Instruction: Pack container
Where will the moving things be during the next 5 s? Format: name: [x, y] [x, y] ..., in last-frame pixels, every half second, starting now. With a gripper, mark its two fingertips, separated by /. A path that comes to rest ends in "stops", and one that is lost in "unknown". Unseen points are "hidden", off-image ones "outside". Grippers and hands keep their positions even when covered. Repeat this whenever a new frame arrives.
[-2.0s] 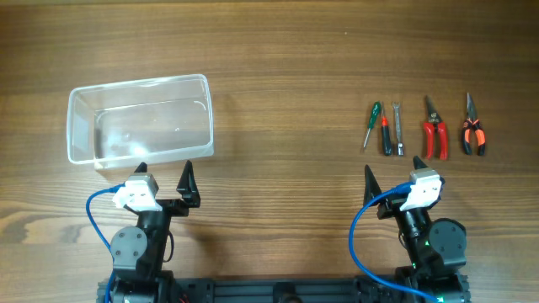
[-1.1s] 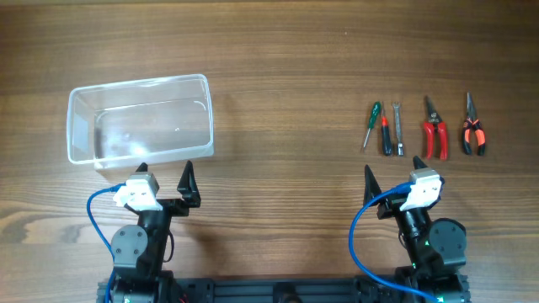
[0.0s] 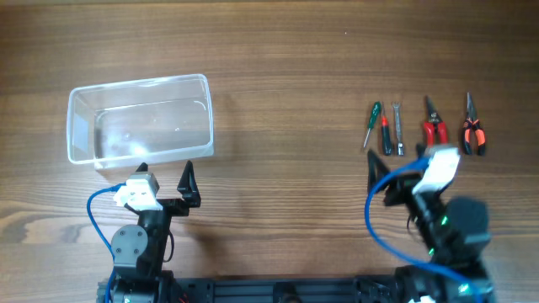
clear plastic container: [141, 120] [141, 120] [157, 125] [174, 130] [191, 135] [226, 131] [242, 128] [253, 121] [258, 118] stops
robot's right gripper: [372, 149]/[416, 142] [307, 22]/[344, 18] [194, 111]/[231, 99] [206, 129]/[219, 125] [262, 124]/[268, 123] [299, 121]/[306, 121] [317, 133]/[325, 134] [322, 145]/[328, 147] [318, 94]/[356, 99] [473, 93]/[510, 110] [459, 128]/[484, 142]

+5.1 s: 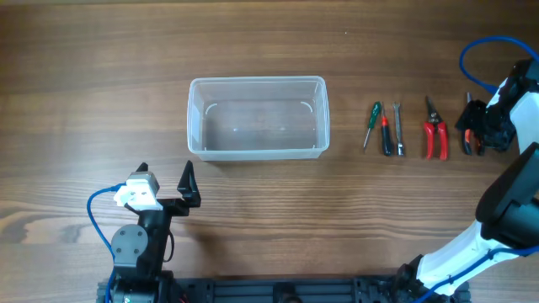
orange and black pliers: [472, 127] [472, 127] [478, 125] [396, 37] [279, 86] [286, 107] stops
red-handled snips: [435, 130] [435, 130] [435, 130] [435, 130] [435, 130] [435, 130] [435, 130] [435, 130] [435, 129] [437, 126] [348, 104]
robot's right gripper: [459, 126]/[484, 140] [453, 134]/[463, 139] [467, 126]/[470, 128] [344, 62]/[348, 61] [296, 118]/[298, 115] [298, 119]/[306, 103] [434, 54]/[474, 56] [413, 127]/[438, 135] [409, 136]/[431, 142] [424, 140]/[426, 140] [340, 58]/[343, 56]

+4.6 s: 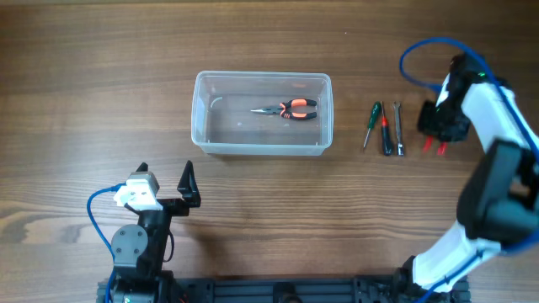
red-handled snips: [438, 125] [315, 97] [245, 86] [242, 107] [244, 125] stops
silver socket wrench: [398, 130] [398, 130] [398, 130] [398, 130] [398, 130] [398, 130] [398, 130] [398, 130] [398, 130] [370, 122] [312, 104]
robot's right gripper: [430, 124]/[432, 125] [290, 83]/[292, 81] [256, 97]/[257, 95] [253, 104]/[262, 84] [387, 18]/[429, 4] [414, 116]/[439, 123] [404, 127]/[420, 131] [391, 133]/[406, 136] [396, 134]/[398, 134] [402, 137]/[403, 137] [320, 67]/[322, 66]

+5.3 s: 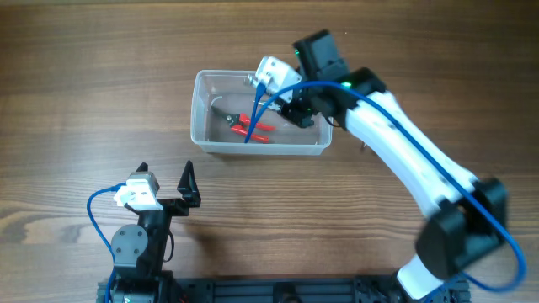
silver socket wrench: [273, 93] [282, 131] [282, 133] [282, 133] [282, 133] [282, 133] [282, 133] [282, 133] [282, 138] stops
red and black screwdriver: hidden hidden [381, 131] [381, 131] [381, 131] [374, 121] [333, 44] hidden [234, 142] stops
robot's right gripper: [278, 104]/[278, 103] [287, 137]/[293, 123] [343, 54]/[373, 42] [379, 120]/[398, 124] [374, 141]/[385, 144] [380, 142]/[385, 144] [348, 42]/[355, 40] [254, 105]/[257, 100] [253, 142]/[262, 117] [366, 65]/[397, 63] [370, 108]/[388, 114]

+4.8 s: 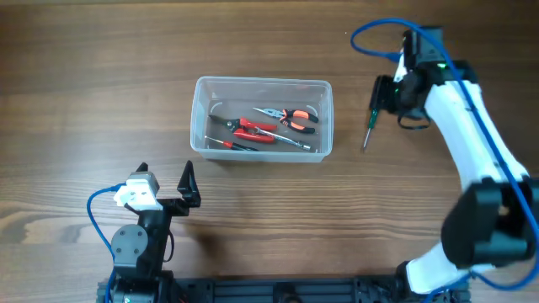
green screwdriver: [371, 123] [371, 123] [339, 92] [307, 61] [279, 108] [275, 124] stops
robot's right gripper: [373, 104]/[396, 110] [365, 119]/[379, 125] [373, 118]/[375, 118] [295, 75]/[298, 72] [275, 112]/[277, 106] [264, 93]/[295, 63] [276, 88]/[314, 55] [381, 102]/[444, 66] [382, 166]/[433, 150] [365, 173]/[409, 161] [365, 173]/[408, 161]

